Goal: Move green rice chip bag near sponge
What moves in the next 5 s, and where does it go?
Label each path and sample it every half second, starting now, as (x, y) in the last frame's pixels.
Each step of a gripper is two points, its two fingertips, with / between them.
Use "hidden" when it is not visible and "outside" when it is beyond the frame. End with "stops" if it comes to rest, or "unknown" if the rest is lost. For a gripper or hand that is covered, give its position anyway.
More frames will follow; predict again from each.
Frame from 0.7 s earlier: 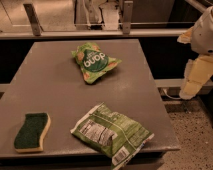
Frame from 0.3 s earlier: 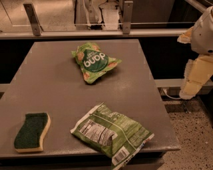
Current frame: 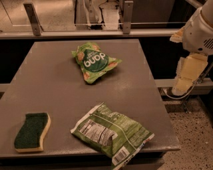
green Dang rice chip bag: (94, 62) (94, 62) (94, 62) (94, 62) (94, 62) (94, 62) (92, 63) (89, 63) (89, 60) (87, 55) (74, 62)
robot gripper with yellow fingers: (177, 93)/(171, 39) (140, 80)/(136, 33) (113, 76)/(112, 34) (97, 77)/(99, 39) (96, 78)/(98, 43) (96, 75)/(98, 44) (95, 70)/(95, 48) (92, 64)/(91, 54) (92, 58)/(90, 52) (90, 52)/(88, 46) (78, 58)/(74, 52)

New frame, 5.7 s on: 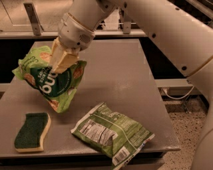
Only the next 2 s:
green Dang rice chip bag: (52, 78) (47, 81) (43, 84) (45, 87) (52, 95)
robot gripper with yellow fingers: (56, 72)/(51, 66) (51, 75)/(46, 68) (47, 77)/(42, 70) (50, 81)/(38, 66) (62, 90)/(31, 50)

